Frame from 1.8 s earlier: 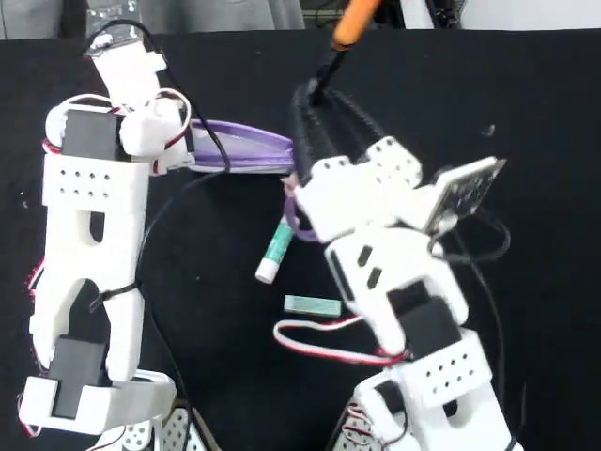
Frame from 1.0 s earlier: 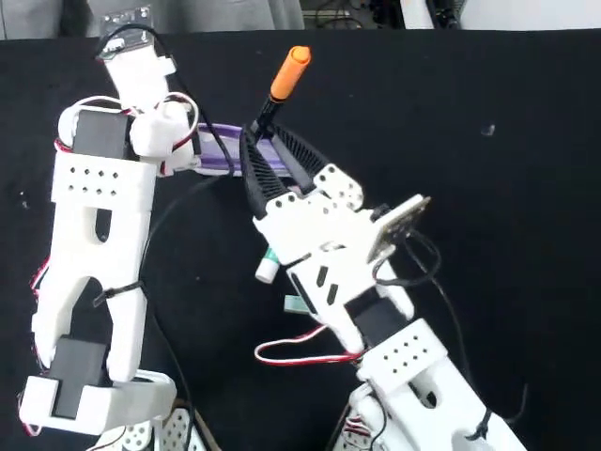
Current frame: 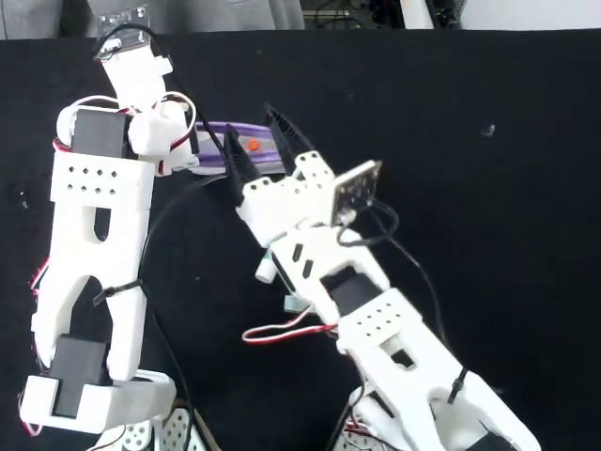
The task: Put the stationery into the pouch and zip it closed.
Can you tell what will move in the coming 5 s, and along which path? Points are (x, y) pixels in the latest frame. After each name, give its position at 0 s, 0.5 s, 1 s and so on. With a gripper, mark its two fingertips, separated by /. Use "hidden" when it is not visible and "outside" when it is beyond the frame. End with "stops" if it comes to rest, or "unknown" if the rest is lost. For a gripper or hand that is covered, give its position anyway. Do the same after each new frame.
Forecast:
purple mesh zipper pouch: (244, 149) (225, 148) (148, 123) (111, 116) (96, 113) (96, 113) (116, 114) (148, 115) (216, 130) (245, 141) (255, 146)
black marker with orange cap: (248, 146) (242, 147) (163, 116) (124, 108) (109, 104) (109, 104) (129, 107) (162, 110) (231, 132) (261, 146) (271, 150)
green and white eraser: (313, 306) (313, 306) (313, 306) (313, 306) hidden hidden hidden hidden hidden (331, 188) (321, 169)
left gripper: (191, 143)/(194, 149) (172, 141)/(176, 148) (95, 122)/(99, 129) (59, 117)/(63, 123) (45, 115)/(49, 121) (45, 115)/(49, 121) (64, 114)/(68, 121) (95, 113)/(99, 120) (162, 125)/(166, 131) (192, 132)/(196, 139) (203, 136)/(207, 143)
right gripper: (228, 125)/(266, 103) (284, 118)/(332, 94) (305, 192)/(347, 161) (283, 243)/(317, 214) (282, 290)/(303, 258) (294, 314)/(303, 285) (299, 301)/(307, 278) (299, 274)/(311, 254) (304, 233)/(325, 216) (308, 190)/(336, 173) (312, 164)/(342, 149)

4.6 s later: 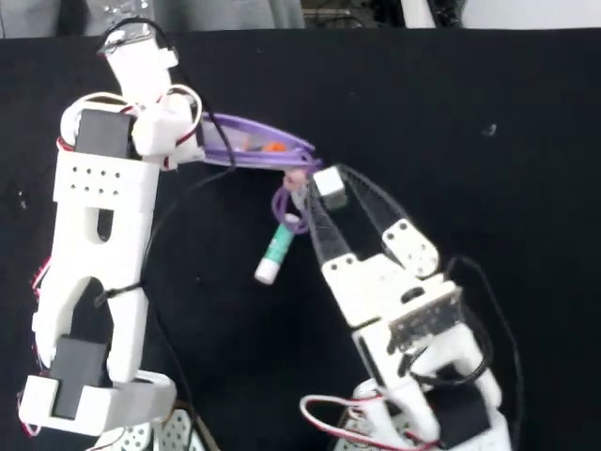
purple mesh zipper pouch: (248, 143) (257, 147) (257, 147) (258, 144) (259, 145) (231, 140) (177, 131) (145, 127) (134, 126) stops
black marker with orange cap: (264, 148) (272, 150) (275, 150) (275, 144) (277, 147) (249, 140) (195, 124) (162, 117) (152, 116) stops
green and white eraser: (331, 188) (318, 164) (281, 149) (271, 133) hidden hidden hidden hidden hidden hidden hidden
left gripper: (195, 133)/(199, 140) (205, 137)/(208, 144) (205, 137)/(209, 144) (206, 138)/(210, 145) (207, 140)/(210, 146) (178, 135)/(182, 141) (124, 127)/(128, 134) (93, 125)/(96, 132) (83, 125)/(86, 132) stops
right gripper: (309, 181)/(338, 164) (313, 160)/(343, 146) (272, 142)/(300, 128) (260, 127)/(285, 114) (258, 116)/(300, 97) (297, 132)/(356, 104) (313, 186)/(343, 170) (300, 209)/(324, 197) (289, 221)/(322, 214) (277, 227)/(313, 227) (270, 230)/(306, 232)

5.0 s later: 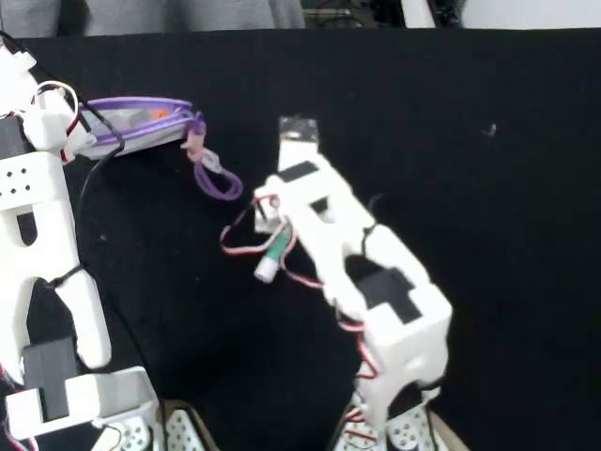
purple mesh zipper pouch: (134, 126) (134, 126) (182, 133) (211, 143) (239, 153) (255, 160) (255, 158) (255, 158) (248, 157) (240, 156) (237, 155)
black marker with orange cap: (152, 116) (152, 116) (201, 127) (234, 140) (267, 153) (283, 162) (280, 154) (282, 152) (273, 150) (264, 148) (260, 147)
green and white glue stick: (277, 248) (287, 246) (312, 191) (296, 175) (280, 159) (269, 159) (270, 142) hidden hidden hidden hidden
left gripper: (83, 125)/(86, 132) (84, 125)/(87, 132) (129, 126)/(132, 133) (158, 133)/(162, 140) (188, 140)/(192, 147) (207, 144)/(210, 150) (206, 145)/(209, 151) (206, 145)/(209, 151) (195, 144)/(199, 150) (185, 142)/(189, 149) (181, 142)/(185, 148)
right gripper: (270, 230)/(306, 232) (278, 226)/(300, 227) (300, 173)/(322, 169) (283, 160)/(311, 150) (267, 147)/(299, 130) (251, 151)/(284, 133) (255, 132)/(283, 116) (258, 126)/(304, 100) (272, 158)/(317, 133) (285, 189)/(330, 166) (285, 190)/(311, 174)

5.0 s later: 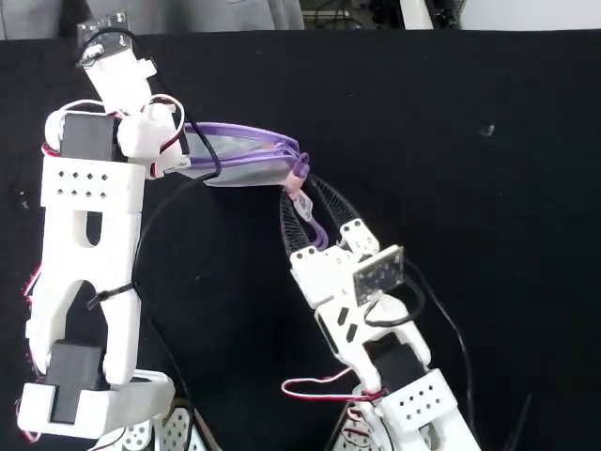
purple mesh zipper pouch: (237, 155) (237, 155) (237, 155) (237, 154) (263, 155) (262, 154) (278, 135) (303, 109) (339, 122) (337, 135) (327, 159)
black marker with orange cap: (260, 147) (260, 147) (260, 146) (260, 145) (279, 144) (271, 163) (284, 157) (307, 140) (322, 140) (317, 147) (303, 170)
green and white eraser: hidden hidden hidden hidden hidden (235, 186) (244, 168) (258, 141) (293, 123) (299, 128) (295, 146)
green and white glue stick: hidden hidden hidden hidden (263, 150) (264, 161) (280, 146) (303, 118) (332, 122) (332, 135) (320, 158)
left gripper: (181, 142)/(185, 148) (181, 142)/(185, 148) (181, 142)/(185, 148) (181, 142)/(185, 148) (205, 134)/(223, 134) (182, 103)/(226, 101) (172, 124)/(220, 121) (167, 172)/(209, 168) (187, 183)/(227, 182) (224, 203)/(263, 211) (272, 226)/(310, 252)
right gripper: (285, 189)/(308, 173) (295, 181)/(326, 166) (288, 169)/(316, 158) (287, 168)/(308, 159) (293, 167)/(314, 162) (305, 143)/(325, 138) (345, 107)/(362, 102) (398, 64)/(412, 59) (422, 94)/(433, 89) (421, 137)/(432, 131) (382, 180)/(392, 172)

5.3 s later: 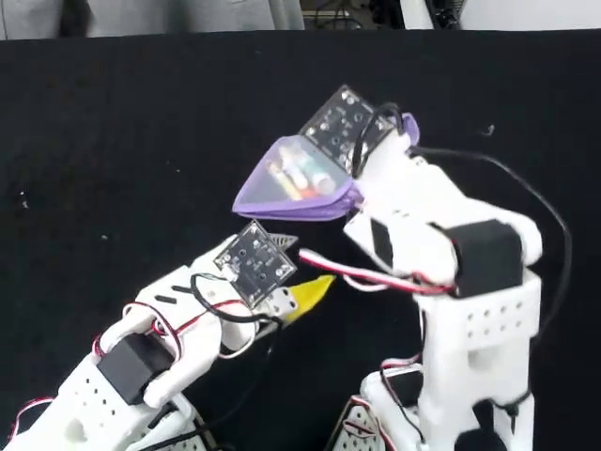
purple mesh zipper pouch: (321, 173) (325, 187) (324, 186) (321, 182) (317, 179) (312, 188) (341, 186) (364, 185) (362, 189) stops
black marker with orange cap: (295, 183) (297, 195) (297, 194) (295, 192) (292, 192) (279, 205) (320, 206) (352, 206) (354, 202) stops
green and white eraser: (293, 156) (295, 167) (295, 167) (294, 167) (288, 168) (276, 180) (294, 179) (308, 178) (309, 174) stops
green and white glue stick: (313, 171) (315, 188) (315, 187) (313, 182) (312, 181) (300, 192) (334, 191) (363, 190) (368, 184) stops
left gripper: (298, 239)/(335, 275) (303, 215)/(340, 249) (308, 210)/(335, 240) (306, 216)/(318, 225) (308, 214)/(319, 224) (293, 226)/(304, 238) (282, 222)/(305, 240) (271, 217)/(300, 239) (258, 211)/(273, 220) (227, 219)/(237, 222) (184, 236)/(195, 238)
right gripper: (358, 203)/(368, 195) (349, 239)/(359, 232) (351, 235)/(362, 227) (369, 206)/(380, 198) (397, 176)/(408, 168) (437, 136)/(448, 131) (433, 120)/(445, 114) (426, 107)/(442, 101) (410, 108)/(438, 99) (411, 150)/(439, 141) (423, 219)/(443, 213)

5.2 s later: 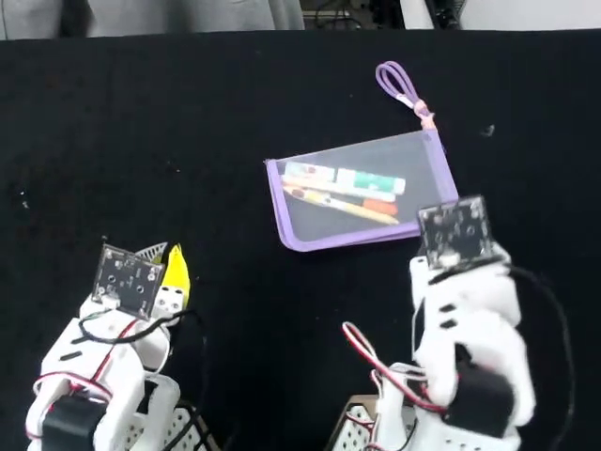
left gripper: (167, 243)/(178, 244) (159, 253)/(170, 254) (152, 263)/(162, 263) (144, 272)/(153, 272) stops
right gripper: (427, 246)/(445, 242) (423, 255)/(438, 252) (418, 264)/(431, 261) (413, 272)/(424, 271) stops

